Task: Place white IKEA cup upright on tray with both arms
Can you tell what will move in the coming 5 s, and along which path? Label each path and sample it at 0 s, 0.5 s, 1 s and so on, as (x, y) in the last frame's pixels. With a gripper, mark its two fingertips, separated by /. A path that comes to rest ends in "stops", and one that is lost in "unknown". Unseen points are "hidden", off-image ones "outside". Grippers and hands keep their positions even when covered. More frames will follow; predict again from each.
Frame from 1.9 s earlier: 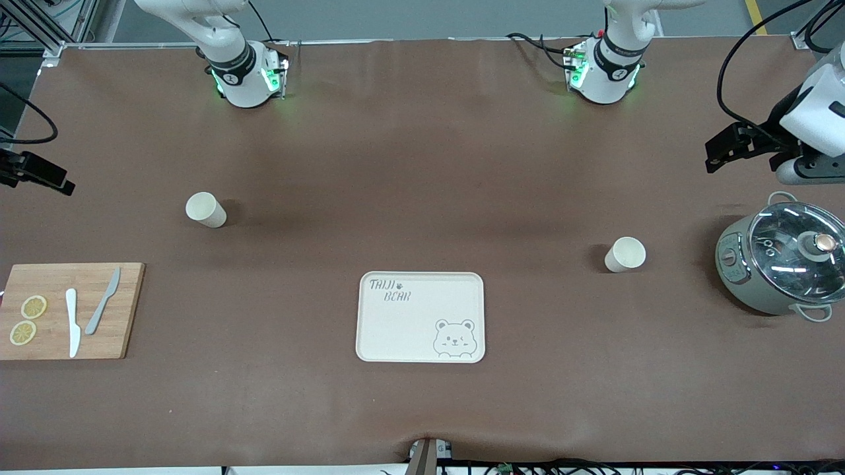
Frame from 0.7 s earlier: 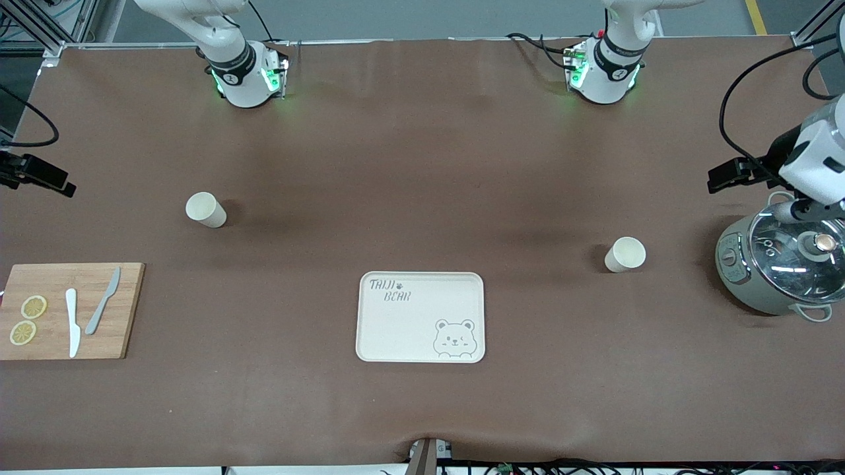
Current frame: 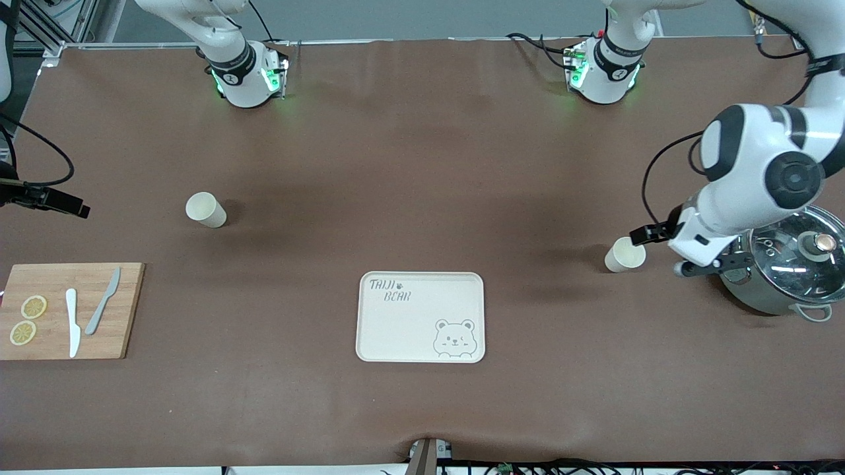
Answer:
white cup: (625, 255) (625, 255) (625, 255) (624, 255) (621, 255) (578, 268) (534, 281) (492, 293) (468, 294) stops
robot's left gripper: (636, 242)/(677, 235) (625, 249)/(661, 241) (630, 253)/(662, 244) (633, 251)/(648, 246) (634, 251)/(636, 251) (608, 260)/(610, 260) (547, 275)/(549, 275) (502, 293)/(503, 293) (472, 285)/(473, 284) (470, 292)/(481, 284) (496, 323)/(523, 297)
robot's right gripper: (38, 204)/(86, 213) (47, 211)/(92, 220) (49, 211)/(94, 220) (48, 204)/(89, 216) (71, 205)/(110, 216) (105, 211)/(140, 221) (131, 210)/(163, 219) (151, 207)/(182, 216) (176, 202)/(200, 210) (191, 206)/(193, 206) (193, 211)/(194, 212)

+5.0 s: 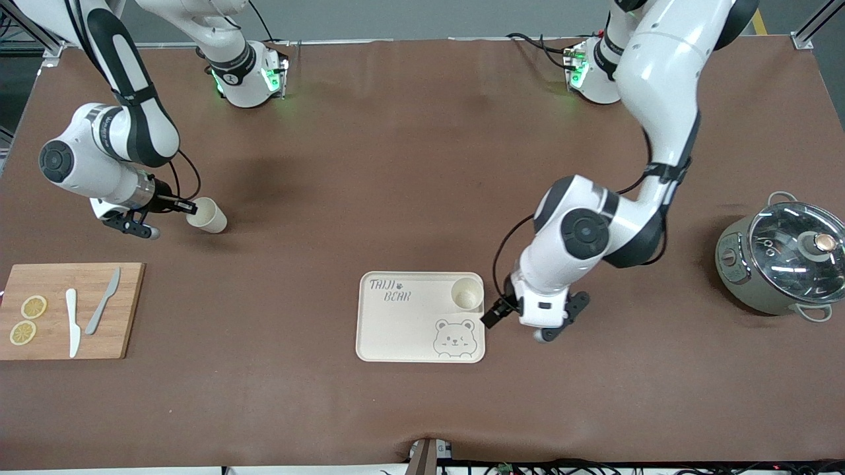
white cup: (206, 215) (210, 229) (247, 255) (295, 277) (348, 289) (371, 293) stops
robot's left gripper: (489, 321)/(516, 295) (589, 324)/(620, 296) (677, 304)/(710, 276) (732, 271)/(772, 248) (760, 242)/(805, 221) (785, 218)/(834, 200) (763, 201)/(814, 186) (761, 199)/(813, 186) (756, 196)/(810, 185) (743, 193)/(799, 185) (738, 173)/(796, 165)
robot's right gripper: (192, 210)/(193, 210) (195, 222)/(196, 222) (220, 247)/(220, 247) (294, 268)/(295, 269) (340, 280)/(341, 281) (368, 284)/(368, 284) (370, 284)/(374, 287) (344, 272)/(366, 297) (292, 259)/(321, 288) (227, 234)/(263, 256) (124, 228)/(165, 237)

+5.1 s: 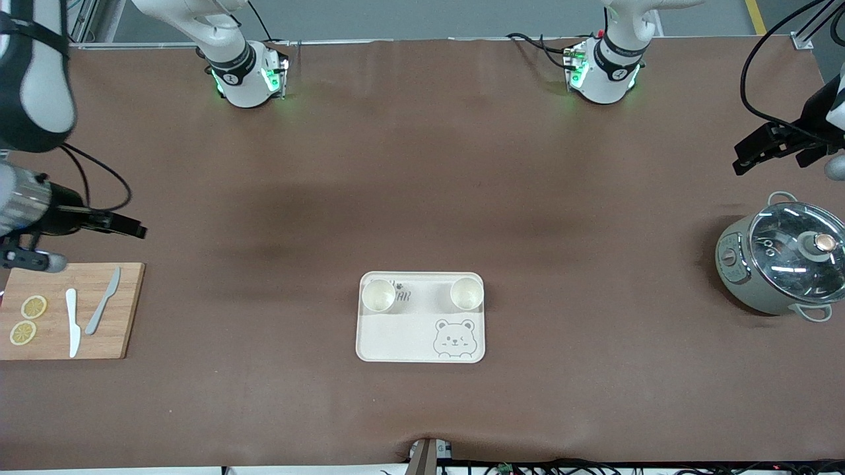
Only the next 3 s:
robot's right gripper: (103, 226)/(145, 233) (55, 182)/(101, 187) (42, 172)/(92, 174) (20, 188)/(76, 192) (24, 186)/(78, 190) (9, 172)/(66, 176) (9, 172)/(65, 177)

